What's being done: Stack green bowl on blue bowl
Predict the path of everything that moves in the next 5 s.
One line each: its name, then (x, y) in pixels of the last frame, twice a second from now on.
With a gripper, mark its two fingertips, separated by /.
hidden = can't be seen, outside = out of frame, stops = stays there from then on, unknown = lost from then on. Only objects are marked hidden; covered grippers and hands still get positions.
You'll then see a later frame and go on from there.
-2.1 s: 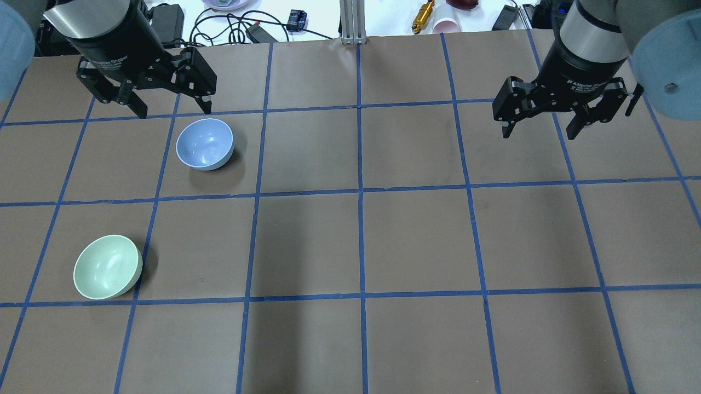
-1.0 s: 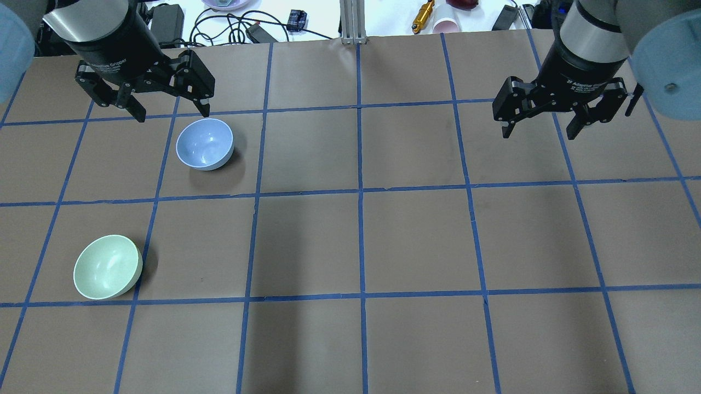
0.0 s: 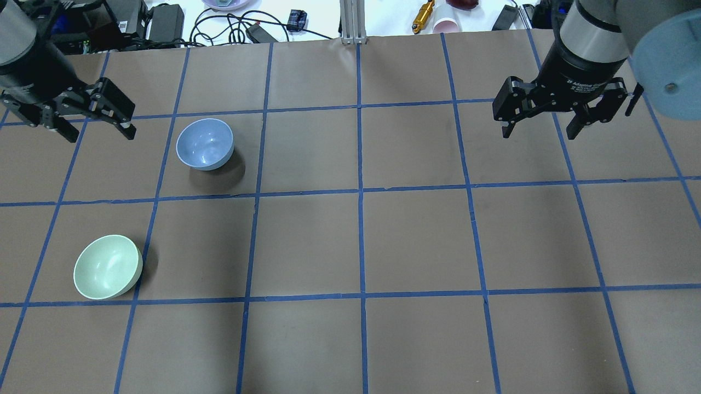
robot's left gripper: (79, 138)/(133, 135) (25, 189)/(71, 184) (29, 239)/(66, 234) (56, 251)/(91, 250) (67, 262)/(99, 261) (78, 271)/(108, 270) (82, 275)/(112, 273) (87, 276)/(113, 275) (99, 277)/(109, 277) stops

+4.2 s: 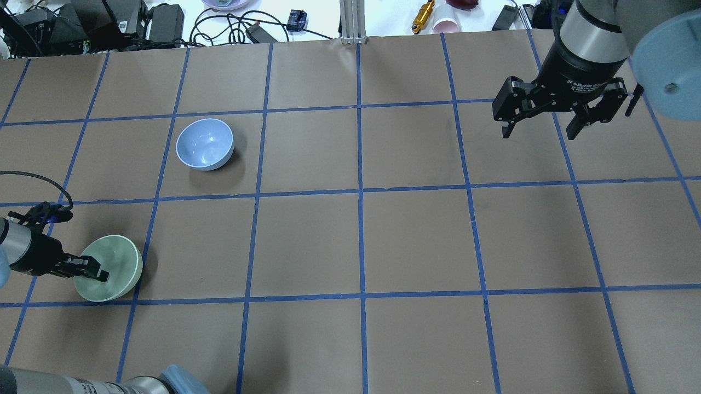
green bowl: (108, 268) (108, 267) (107, 265) (106, 264) (104, 223) (101, 181) (124, 140) (158, 116) (170, 116) (178, 118) (186, 120)
robot's left gripper: (101, 277)/(107, 277) (99, 276)/(106, 276) (96, 275)/(102, 275) (94, 269)/(98, 269) (69, 243)/(72, 243) (81, 196)/(84, 195) (117, 149)/(120, 148) (151, 129)/(154, 128) (167, 126)/(169, 124) (172, 130)/(175, 129) (175, 134)/(178, 133)

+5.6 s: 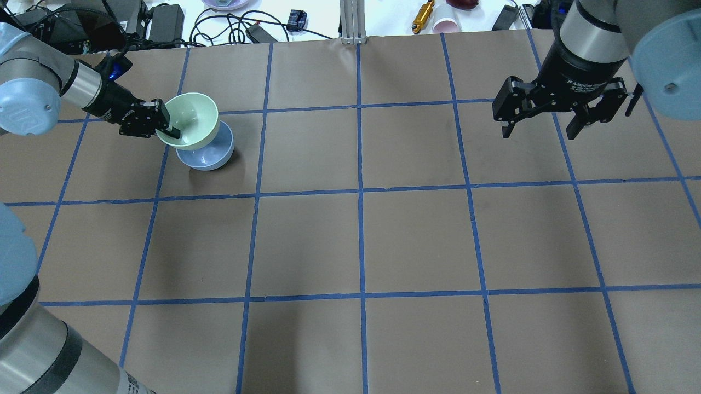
green bowl: (188, 121) (190, 123) (197, 134) (200, 140) stops
robot's left gripper: (176, 137)/(179, 135) (177, 138)/(180, 137) (175, 139)/(182, 135) (168, 135)/(182, 126) (156, 124)/(180, 115) (161, 112)/(199, 105) (157, 110)/(209, 108) (141, 121)/(200, 119) (136, 120)/(196, 119) stops

